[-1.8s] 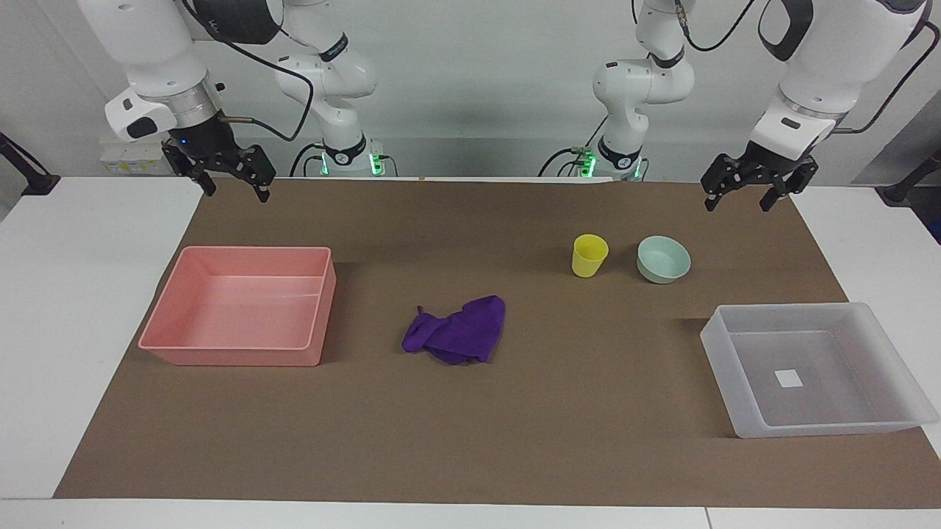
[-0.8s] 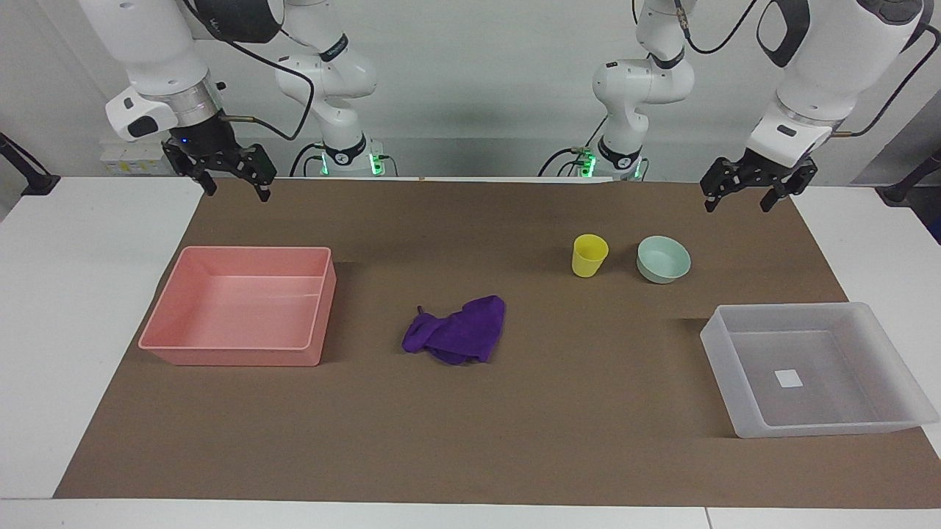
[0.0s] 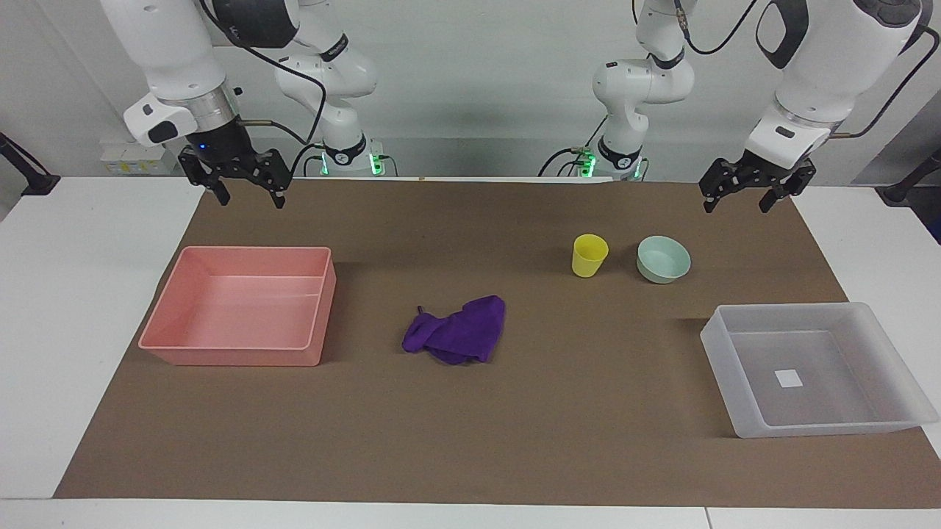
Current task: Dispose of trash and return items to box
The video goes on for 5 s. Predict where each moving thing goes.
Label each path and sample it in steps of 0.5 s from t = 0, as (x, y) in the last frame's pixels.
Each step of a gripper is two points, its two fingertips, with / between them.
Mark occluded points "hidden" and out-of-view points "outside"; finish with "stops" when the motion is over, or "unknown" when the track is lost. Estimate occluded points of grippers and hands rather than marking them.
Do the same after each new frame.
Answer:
purple cloth: (457, 331) (457, 331) (457, 331) (457, 331) (454, 331) (441, 330) (404, 294) (342, 261) (272, 270) (254, 291) (254, 305)
pale green bowl: (663, 260) (663, 260) (663, 260) (663, 260) (663, 260) (663, 260) (661, 257) (670, 249) (720, 251) (764, 323) (779, 359)
robot's left gripper: (711, 208)/(762, 207) (711, 209)/(762, 207) (708, 213)/(759, 212) (678, 236)/(723, 236) (673, 252)/(711, 250) (663, 259)/(695, 257) (675, 261)/(680, 260) (686, 252)/(689, 251) (750, 254)/(754, 254) (806, 340)/(809, 340) (797, 363)/(804, 363)
robot's right gripper: (229, 202)/(281, 205) (325, 271)/(374, 271) (399, 320)/(444, 316) (425, 345)/(466, 339) (431, 347)/(460, 343) (434, 337)/(436, 337) (402, 292)/(405, 292) (331, 248)/(334, 248) (245, 261)/(248, 261) (224, 288)/(227, 288) (236, 302)/(239, 302)

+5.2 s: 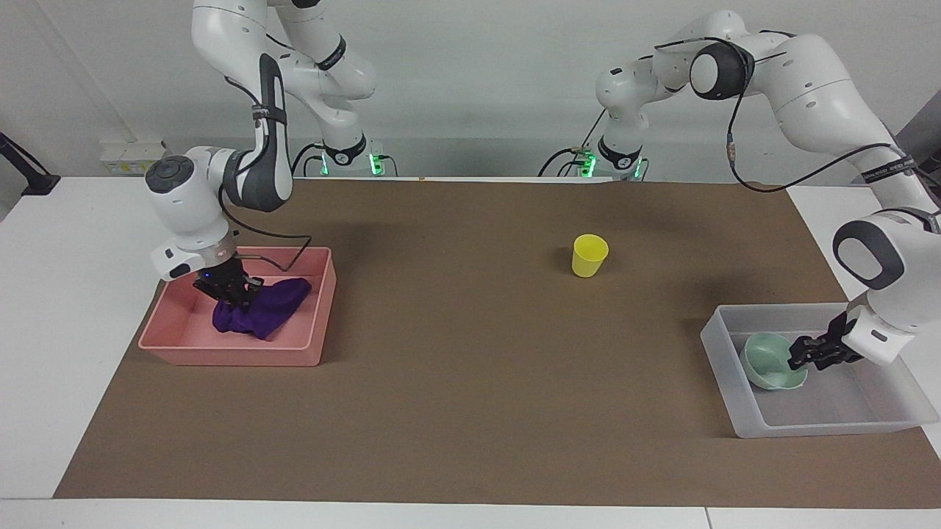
yellow cup: (590, 256) (590, 256) (590, 256) (590, 256) (590, 256) (591, 255) (650, 239) (766, 287) (782, 337) (784, 340) (778, 348)
robot's left gripper: (796, 365)/(817, 365) (778, 306)/(826, 312) (667, 247)/(714, 261) (594, 245)/(634, 257) (586, 251)/(611, 259) (601, 261)/(603, 261) (665, 239)/(667, 240) (789, 283)/(791, 283) (806, 340)/(808, 340) (804, 342)/(806, 343) (788, 340)/(814, 348)
robot's right gripper: (240, 309)/(244, 309) (228, 299)/(266, 304) (221, 250)/(268, 258) (202, 204)/(252, 212) (199, 205)/(250, 212) (199, 200)/(251, 207) (208, 194)/(259, 199) (208, 197)/(260, 202) (210, 198)/(261, 203) (208, 198)/(259, 203) (200, 197)/(250, 203)

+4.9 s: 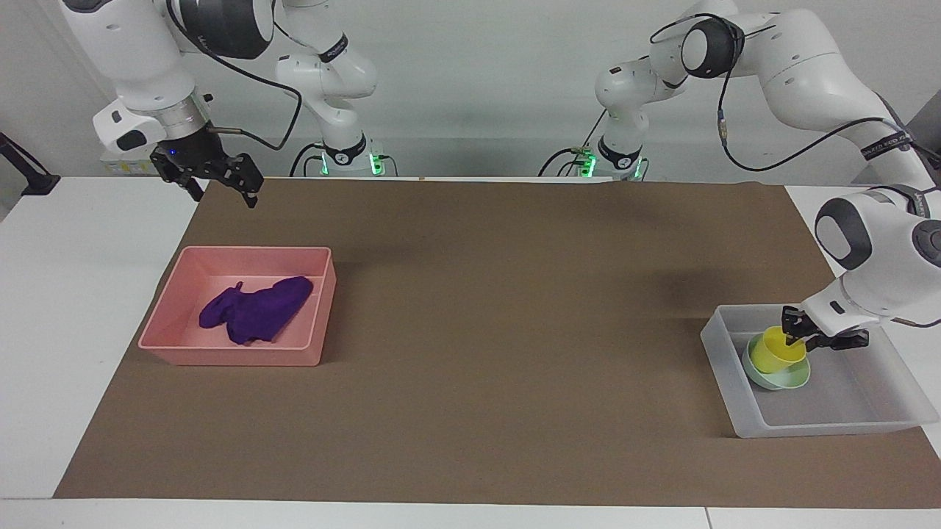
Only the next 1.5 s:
robot's left gripper: (792, 341)/(809, 346) (776, 325)/(828, 342) (728, 252)/(781, 261) (703, 191)/(754, 193)

